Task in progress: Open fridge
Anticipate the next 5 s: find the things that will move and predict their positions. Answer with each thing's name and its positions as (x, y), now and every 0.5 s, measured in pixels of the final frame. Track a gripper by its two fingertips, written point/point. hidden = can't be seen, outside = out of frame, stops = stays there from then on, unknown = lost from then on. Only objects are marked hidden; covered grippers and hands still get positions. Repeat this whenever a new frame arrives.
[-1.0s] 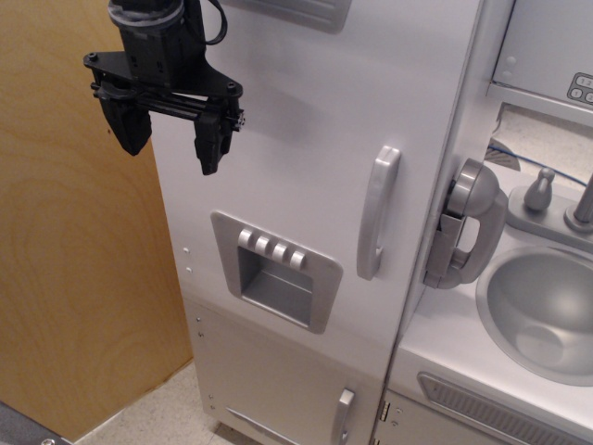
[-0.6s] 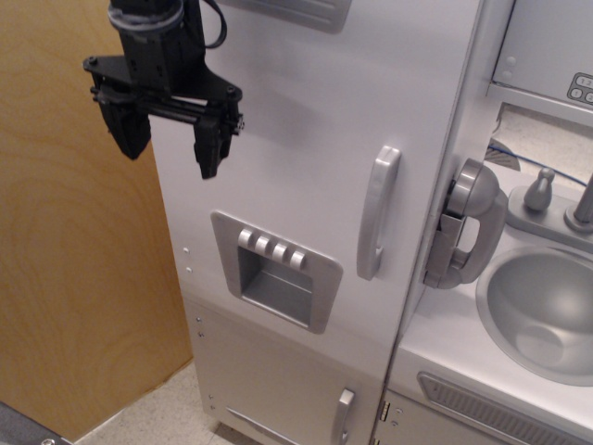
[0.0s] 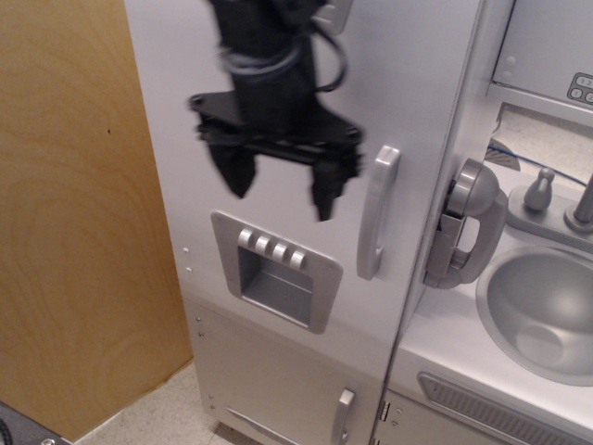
white toy fridge door: (296, 159) (296, 159) (296, 159) (293, 163) (274, 181) (260, 187) (258, 188) (258, 188) (258, 188) (240, 195) (165, 221)
black robot gripper: (241, 197)/(323, 221) (286, 207)/(364, 232) (332, 216)/(405, 243) (346, 229)/(380, 241) (304, 259)/(327, 271) (246, 277)/(297, 309) (292, 330)/(352, 394) (399, 356)/(472, 421) (437, 313)/(518, 365) (342, 289)/(414, 340) (232, 313)/(296, 374)

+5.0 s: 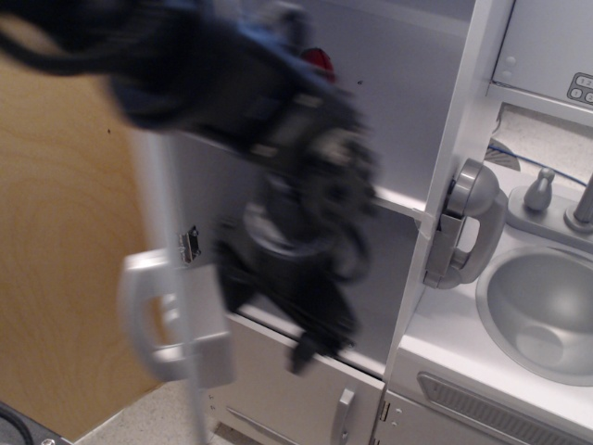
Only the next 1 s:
white toy fridge door: (165, 221) (71, 213) (79, 200)
black robot gripper: (232, 313)/(296, 374) (137, 272)/(198, 322) (87, 192)/(149, 225)

